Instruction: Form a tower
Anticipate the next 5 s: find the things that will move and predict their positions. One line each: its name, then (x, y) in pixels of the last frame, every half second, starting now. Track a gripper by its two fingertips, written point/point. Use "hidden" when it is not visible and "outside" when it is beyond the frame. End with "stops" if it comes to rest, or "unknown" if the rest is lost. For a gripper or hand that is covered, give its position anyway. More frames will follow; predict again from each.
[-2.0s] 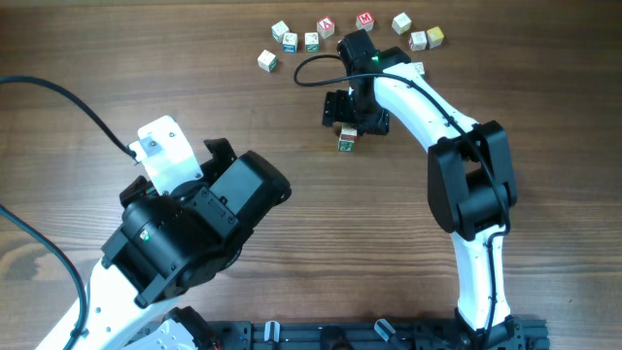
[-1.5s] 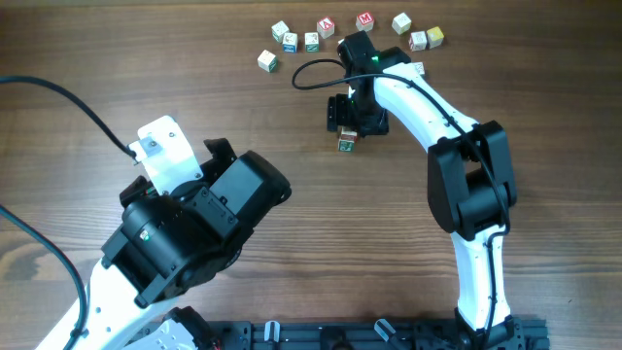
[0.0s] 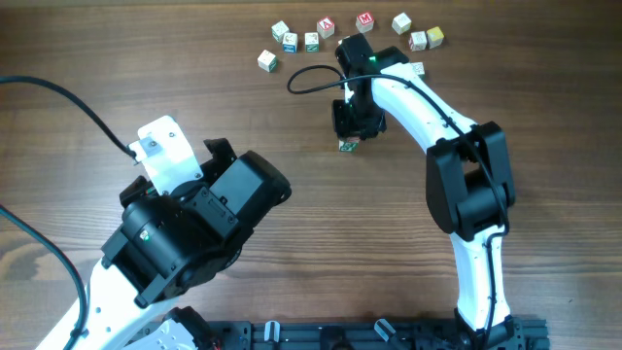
robot's right gripper: (341, 136)/(355, 136) (336, 136)/(356, 135) (322, 118)/(367, 115) (336, 137)/(379, 129) (328, 145)/(365, 138) (331, 141)/(356, 134) (325, 138)/(349, 129) (324, 139)/(367, 126) (332, 153)/(363, 144) (340, 151)/(355, 146) (332, 153)/(359, 142)

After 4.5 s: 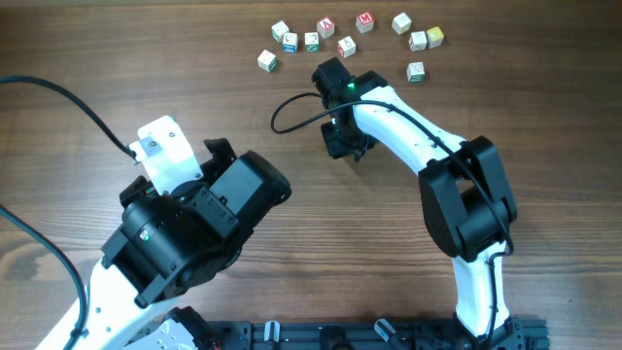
robot's right gripper: (340, 151)/(355, 146) (332, 153)/(359, 142) (341, 149)/(351, 145) (339, 146)/(359, 145) (343, 146)/(356, 144) (330, 149)/(369, 139) (329, 138)/(367, 131) (333, 145)/(360, 140) (339, 144)/(354, 141) (343, 142)/(355, 141) (348, 140)/(367, 140)

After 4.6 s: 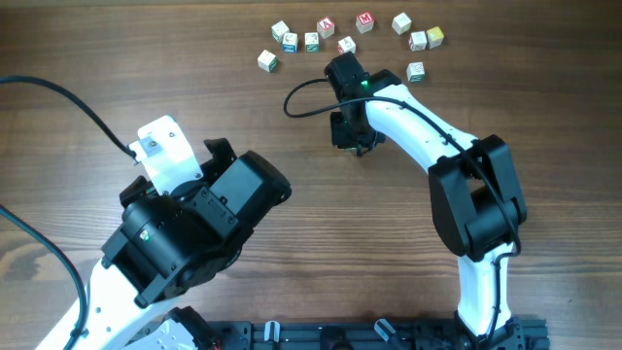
robot's left gripper: (144, 179)/(206, 147) (144, 179)/(206, 147) (144, 179)/(206, 147) (144, 179)/(206, 148) (144, 179)/(206, 148) (144, 179)/(206, 148) (145, 179)/(206, 147) (145, 179)/(207, 148) (145, 179)/(207, 148) (163, 161)/(219, 124) (159, 175)/(186, 145)
robot's right gripper: (347, 141)/(359, 141) (344, 139)/(370, 140) (334, 136)/(377, 133) (335, 130)/(379, 132) (382, 83)/(442, 93) (487, 71)/(561, 95) (543, 138)/(617, 143) (483, 164)/(536, 169) (468, 172)/(516, 181) stops

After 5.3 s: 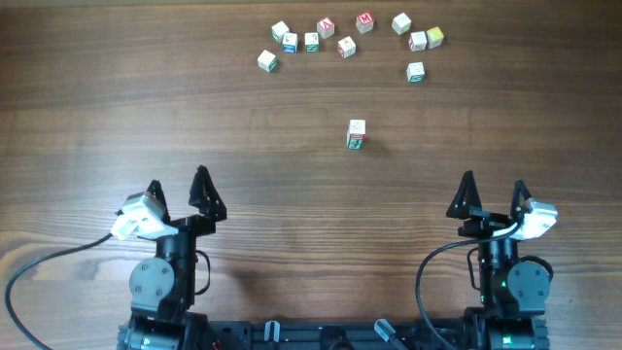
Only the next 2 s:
robot's left gripper: (157, 181)/(202, 168) (160, 192)/(206, 180) stops

